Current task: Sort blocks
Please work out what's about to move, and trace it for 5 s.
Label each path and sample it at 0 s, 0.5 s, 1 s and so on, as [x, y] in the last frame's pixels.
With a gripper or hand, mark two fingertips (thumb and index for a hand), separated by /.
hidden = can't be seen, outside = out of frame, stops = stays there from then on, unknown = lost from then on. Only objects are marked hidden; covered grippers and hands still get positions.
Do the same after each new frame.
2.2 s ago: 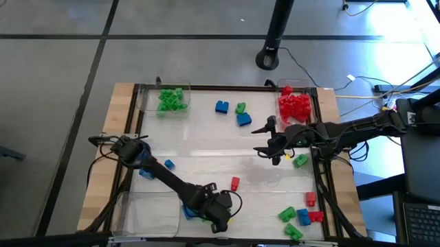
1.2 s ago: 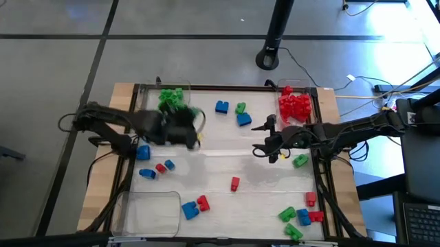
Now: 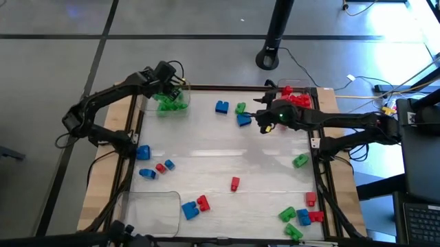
small green block: [240, 108] [240, 108] [240, 108] [240, 108] [240, 108] [240, 108] [239, 107] [238, 105] [217, 96] [185, 91] [177, 87]
human hand: outside outside outside outside [272, 245]/[269, 236] [266, 245]/[263, 234] [265, 245]/[261, 235] [266, 246]/[263, 239] outside [204, 246]/[202, 241] [193, 240]/[192, 232]
robot's left gripper: [162, 81]/[168, 86] [158, 83]/[168, 89] [193, 86]/[200, 95] [210, 100]/[215, 111] [204, 110]/[208, 121] [194, 115]/[197, 126] [193, 114]/[197, 125] [193, 114]/[197, 125] [190, 111]/[194, 122] [174, 106]/[179, 117] [174, 105]/[179, 116]
robot's right gripper: [252, 114]/[254, 100] [249, 116]/[250, 103] [247, 113]/[249, 100] [247, 104]/[246, 92] [247, 109]/[242, 98] [245, 109]/[239, 100] [241, 107]/[238, 103] [242, 100]/[241, 100] [219, 90]/[219, 90] [190, 85]/[190, 84] [180, 82]/[180, 82]

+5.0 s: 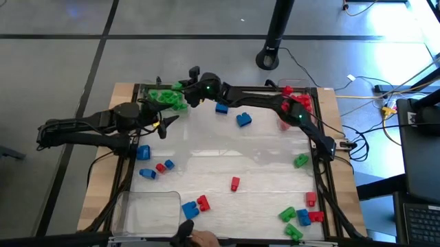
small green block: [177, 87] [178, 88] [180, 92] [180, 94] stops
robot's right gripper: [180, 82]/[180, 82] [181, 85]/[181, 77] [185, 92]/[184, 83] [184, 87]/[183, 78] [193, 92]/[191, 83] [240, 134]/[236, 124] [270, 160]/[266, 150] [302, 162]/[299, 152] [305, 167]/[301, 158] [304, 167]/[301, 159] [301, 164]/[300, 161]

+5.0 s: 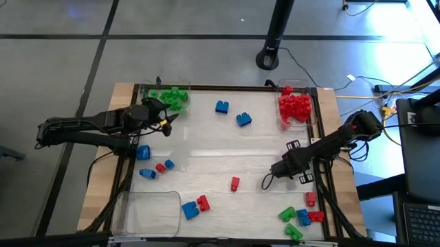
green block: hidden [285, 175] hidden hidden hidden hidden [231, 146] [207, 110] [192, 88] [185, 83] [180, 88]
robot's right gripper: [301, 164]/[300, 161] [277, 161]/[276, 160] [288, 179]/[285, 170] [288, 184]/[284, 173] [286, 180]/[283, 173] [273, 178]/[270, 170] [230, 149]/[229, 141] [206, 113]/[207, 105] [188, 90]/[189, 82] [180, 83]/[182, 75] [181, 87]/[184, 73]

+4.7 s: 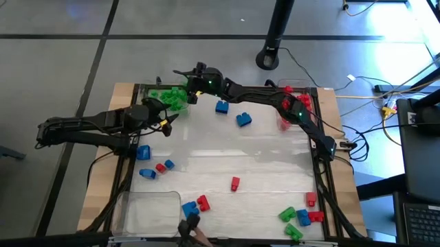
green block: [184, 85] [178, 90] stops
robot's right gripper: [180, 84]/[183, 72] [184, 89]/[186, 75] [221, 123]/[217, 109] [254, 168]/[248, 153] [278, 205]/[274, 189] [292, 221]/[286, 206] [293, 220]/[287, 206] [295, 216]/[288, 203] stops

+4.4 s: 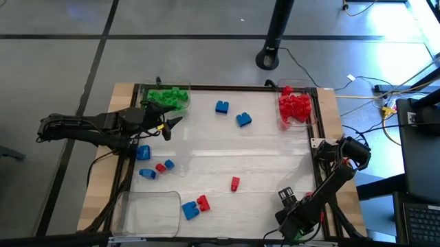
green block: hidden hidden hidden [285, 215] [274, 207] [251, 182] hidden hidden [187, 80] [185, 82] [182, 85]
robot's right gripper: [293, 214]/[289, 205] [293, 216]/[287, 204] [291, 216]/[284, 205] [289, 214]/[285, 207] [284, 204]/[279, 197] [262, 180]/[258, 173] [235, 145]/[232, 138] [208, 107]/[207, 99] [195, 87]/[196, 79] [181, 83]/[182, 75] [179, 86]/[180, 75]

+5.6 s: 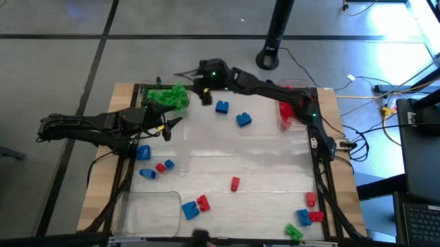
robot's right gripper: [190, 91]/[190, 77] [242, 136]/[238, 122] [271, 181]/[266, 168] [289, 223]/[285, 208] [290, 241]/[288, 225] [290, 241]/[292, 226] [290, 237]/[294, 223] [287, 237]/[290, 224] [288, 234]/[288, 225] [271, 224]/[270, 215] [242, 183]/[239, 174]

